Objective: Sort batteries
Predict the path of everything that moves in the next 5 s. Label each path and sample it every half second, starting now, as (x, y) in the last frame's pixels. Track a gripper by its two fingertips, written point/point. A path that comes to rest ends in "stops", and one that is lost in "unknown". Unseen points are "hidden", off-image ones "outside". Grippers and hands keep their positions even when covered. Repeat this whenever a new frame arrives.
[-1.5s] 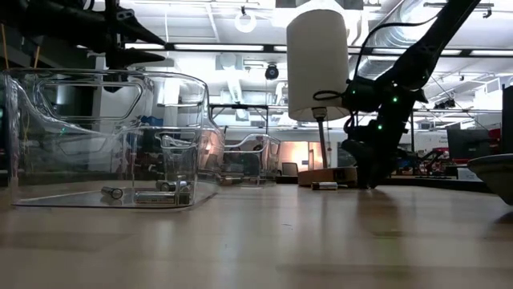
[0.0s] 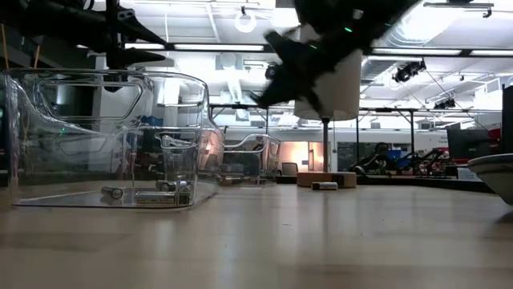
black and silver battery: (258, 100) (158, 163) (108, 188) (100, 188) stops
black and silver battery: (325, 186) (325, 186) (325, 186) (325, 186) (325, 186) (314, 186) (276, 149) (226, 88) (152, 166) (132, 190) (125, 190)
robot's left gripper: (166, 59)/(167, 47) (166, 59)/(167, 47) (166, 59)/(167, 47) (166, 59)/(167, 47) (166, 59)/(167, 47) (166, 59)/(167, 47) (167, 55)/(168, 43) (169, 60)/(171, 48) (167, 46)/(166, 33) (142, 17)/(138, 6) (128, 33)/(128, 33)
robot's right gripper: (262, 105)/(263, 106) (199, 96)/(204, 105) (308, 128)/(309, 131) (325, 173)/(328, 167) (323, 191)/(325, 185) (319, 198)/(319, 197) (273, 153)/(274, 154) (221, 75)/(221, 76) (205, 69)/(212, 82) (249, 20)/(256, 37) (291, 3)/(292, 4)

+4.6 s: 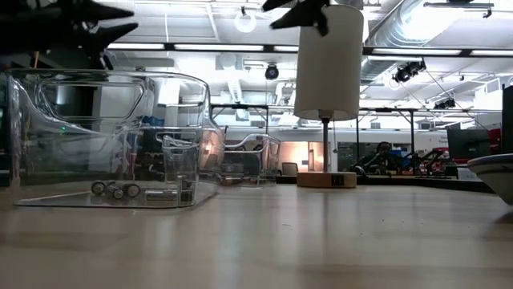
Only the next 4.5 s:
robot's left gripper: (139, 25)/(136, 16) (128, 37)/(128, 37) (131, 35)/(131, 35) (131, 38)/(131, 38) (132, 42)/(132, 42) (130, 67)/(130, 67) stops
robot's right gripper: (260, 12)/(267, 29) (304, 7)/(305, 8) (332, 44)/(332, 44) (363, 84)/(363, 84) (390, 156)/(390, 156) (397, 111)/(397, 111) (400, 59)/(400, 59) (399, 68)/(399, 68) stops

